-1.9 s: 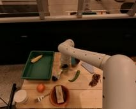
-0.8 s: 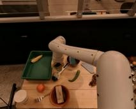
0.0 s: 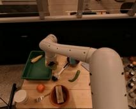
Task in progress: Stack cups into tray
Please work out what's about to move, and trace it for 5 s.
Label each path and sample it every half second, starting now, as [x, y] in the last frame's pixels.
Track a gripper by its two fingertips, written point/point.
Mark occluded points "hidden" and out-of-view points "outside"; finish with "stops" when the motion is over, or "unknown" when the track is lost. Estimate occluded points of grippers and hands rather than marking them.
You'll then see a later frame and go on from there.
green cup: [52, 65] [51, 65] [49, 65] [47, 65] [45, 65] [44, 66] [44, 66] [44, 66] stops
robot's right gripper: [53, 67]/[52, 67] [51, 66]/[50, 66] [50, 66]/[49, 66] [48, 67]/[47, 67] [45, 67]/[45, 67] [45, 67]/[44, 67] [45, 67]/[44, 67] [45, 68]/[44, 68] [46, 68]/[41, 69] [50, 67]/[37, 69] [50, 66]/[36, 69]

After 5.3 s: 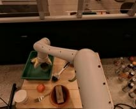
robot's right gripper: [50, 66]/[36, 69] [50, 65]/[36, 68] [50, 62]/[36, 65] [50, 61]/[36, 64] stops

